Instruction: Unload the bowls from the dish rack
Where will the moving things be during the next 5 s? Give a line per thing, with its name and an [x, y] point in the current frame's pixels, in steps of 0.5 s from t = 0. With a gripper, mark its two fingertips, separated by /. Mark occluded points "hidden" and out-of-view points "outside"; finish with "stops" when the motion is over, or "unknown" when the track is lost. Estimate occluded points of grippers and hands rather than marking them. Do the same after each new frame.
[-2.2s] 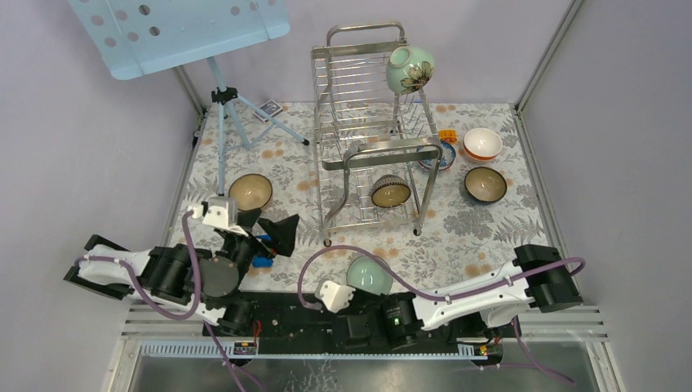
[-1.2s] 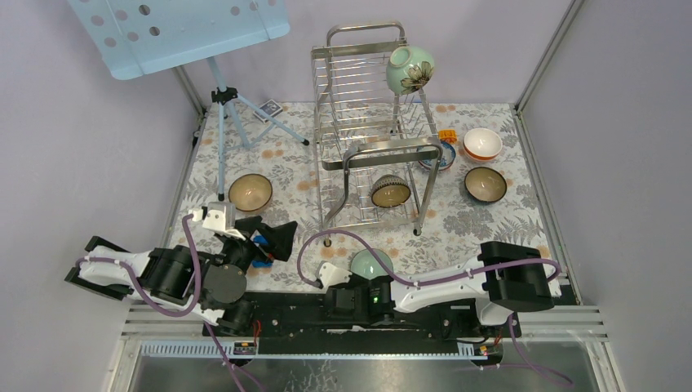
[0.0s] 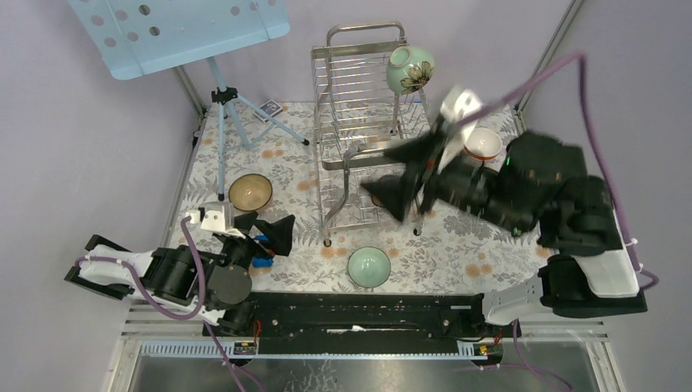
green bowl with flower print: [410, 69] [410, 69] [410, 69] [410, 69] [410, 69] [410, 69] [410, 68] [408, 66] [402, 57] [389, 39] [360, 114]
robot's right gripper: [354, 183]/[376, 153] [431, 67]/[456, 74] [481, 41]/[474, 60] [450, 44]/[439, 61] [439, 49]/[431, 66] [430, 56]/[424, 67] [422, 57]/[415, 65] [415, 56]/[413, 58] [412, 40]/[411, 41] [393, 27]/[392, 29] [398, 106]/[398, 103]

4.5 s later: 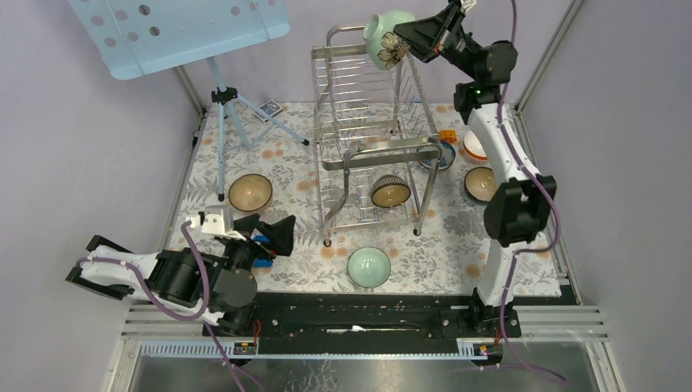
green bowl with flower print: [389, 39] [360, 114] [330, 190] [335, 234] [349, 263] [352, 278] [347, 291] [341, 292] [326, 286] [309, 273] [303, 258]
robot's left gripper: [259, 214]/[293, 215] [249, 206]/[284, 207] [248, 204]/[283, 206] [244, 200]/[278, 202] [270, 211]/[299, 222] [304, 253]/[335, 272] [310, 266]/[329, 276] [329, 281]/[330, 281] [310, 276]/[312, 276] [293, 271]/[294, 271] [288, 260]/[289, 259]
robot's right gripper: [393, 27]/[392, 29] [398, 107]/[399, 104] [324, 217]/[326, 214] [317, 265]/[318, 261] [349, 282]/[350, 279] [350, 299]/[349, 296] [347, 311]/[347, 309] [347, 311]/[346, 309] [342, 335]/[348, 298] [353, 322]/[373, 286] [349, 316]/[372, 284]

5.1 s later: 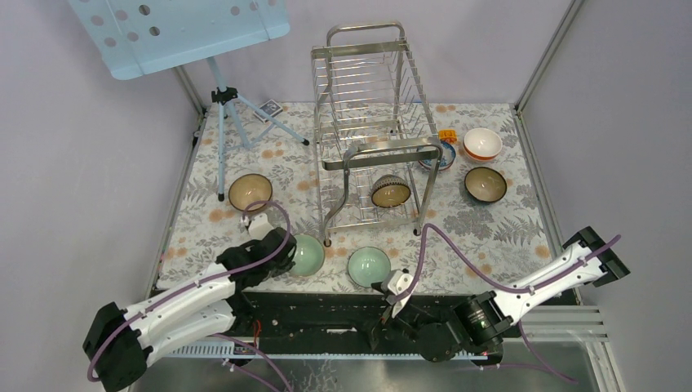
brown patterned bowl: [390, 192] [390, 192] [390, 192] [390, 192] [390, 192] [390, 192] [390, 192] [390, 191] [386, 184] [379, 180] [372, 179]
two-tier metal dish rack: [373, 135] [373, 135] [373, 135] [373, 135] [373, 135] [373, 135] [373, 135] [372, 134] [369, 126] [361, 121] [355, 118]
robot's left gripper: [287, 260]/[288, 260] [287, 261]/[297, 256] [279, 255]/[306, 242] [277, 217]/[307, 209] [293, 193]/[321, 201] [313, 186]/[339, 201] [327, 188]/[351, 203] [337, 193]/[351, 201] [334, 185]/[344, 189] [321, 178]/[331, 180] [312, 174]/[321, 176]
robot's right gripper: [347, 316]/[370, 285] [337, 320]/[361, 287] [324, 312]/[351, 275] [349, 209]/[387, 181] [467, 132]/[508, 126] [416, 111]/[470, 100] [445, 63]/[494, 67] [489, 121]/[519, 141] [458, 177]/[484, 191] [432, 187]/[455, 190] [427, 182]/[450, 181]

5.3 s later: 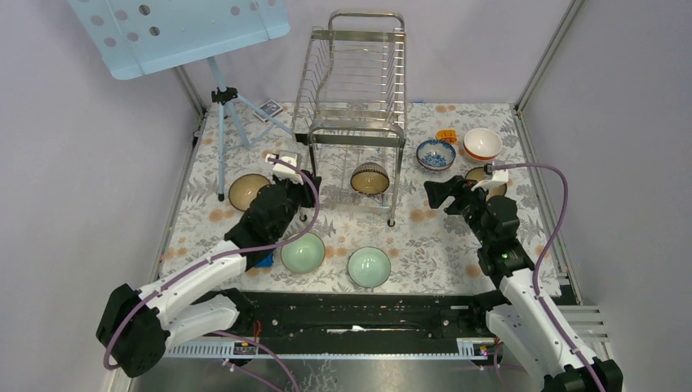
two-tier metal dish rack: [353, 118] [351, 113] [351, 112] [350, 113] [363, 115] [373, 113] stops
robot's left gripper: [309, 175]/[319, 176] [309, 165]/[318, 167] [309, 166]/[318, 167] [308, 167]/[317, 169] [315, 164]/[323, 166] [320, 158]/[328, 159] [296, 177]/[324, 179] [294, 193]/[318, 183] [339, 218]/[351, 203] [365, 192]/[369, 178] [379, 173]/[381, 159]
robot's right gripper: [426, 182]/[447, 183] [421, 189]/[440, 189] [388, 191]/[407, 181] [381, 171]/[391, 164] [391, 172]/[397, 169] [393, 173]/[400, 170] [389, 174]/[396, 171] [386, 183]/[411, 174] [420, 194]/[446, 191] [426, 213]/[449, 214] [429, 215]/[452, 217]

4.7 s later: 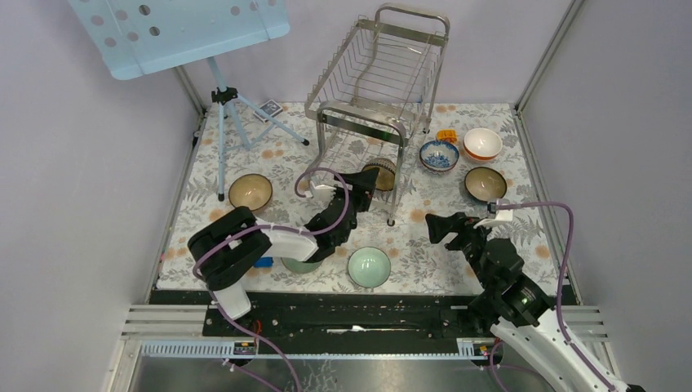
brown patterned bowl: [379, 174] [379, 174] [379, 174] [380, 172] [379, 170] [374, 169] [367, 170] [356, 179] [340, 201] [340, 221] [351, 257]
robot's left gripper: [373, 182]/[376, 167] [380, 171]/[383, 159] [381, 165]/[382, 159] [384, 161]/[384, 159] [384, 158]/[384, 157] [380, 160]/[380, 159] [371, 158]/[372, 157] [359, 172]/[359, 172] [348, 193]/[349, 192] [352, 238]/[354, 239] [347, 285]/[347, 286]
robot's right gripper: [427, 215]/[450, 216] [429, 217]/[452, 218] [429, 217]/[452, 219] [428, 219]/[451, 220] [429, 219]/[451, 220] [429, 218]/[451, 219] [430, 219]/[452, 220] [436, 218]/[458, 222] [428, 220]/[455, 221] [414, 235]/[441, 230] [413, 244]/[436, 238]

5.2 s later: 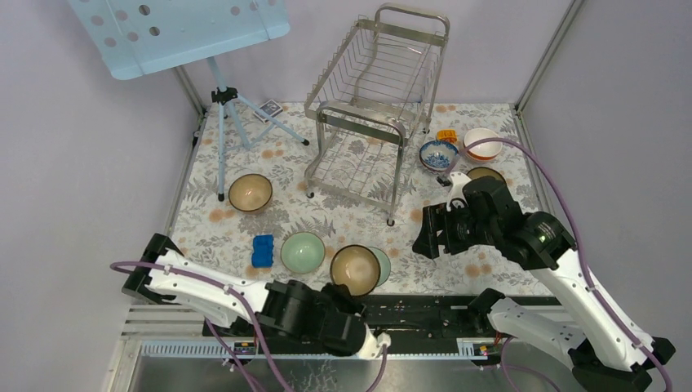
brown patterned bowl: [355, 270] [358, 290] [357, 296] [357, 296] [358, 296] [369, 282] [378, 272] [377, 267] [387, 256] [372, 257] [370, 258]
robot's left gripper: [345, 288]/[344, 290] [343, 302]/[341, 303] [342, 309]/[340, 310] [342, 310]/[341, 311] [342, 305]/[338, 311] [344, 269]/[342, 307] [302, 236]/[331, 267] [307, 220]/[343, 231] [324, 232]/[357, 226] [335, 254]/[359, 249] [346, 256]/[354, 255]
robot's right gripper: [413, 248]/[435, 240] [388, 271]/[409, 254] [369, 282]/[391, 264] [366, 278]/[375, 271] [375, 278]/[375, 278] [388, 268]/[388, 268] [399, 259]/[399, 259] [396, 255]/[396, 255] [408, 249]/[408, 249] [394, 249]/[394, 249] [391, 250]/[391, 250]

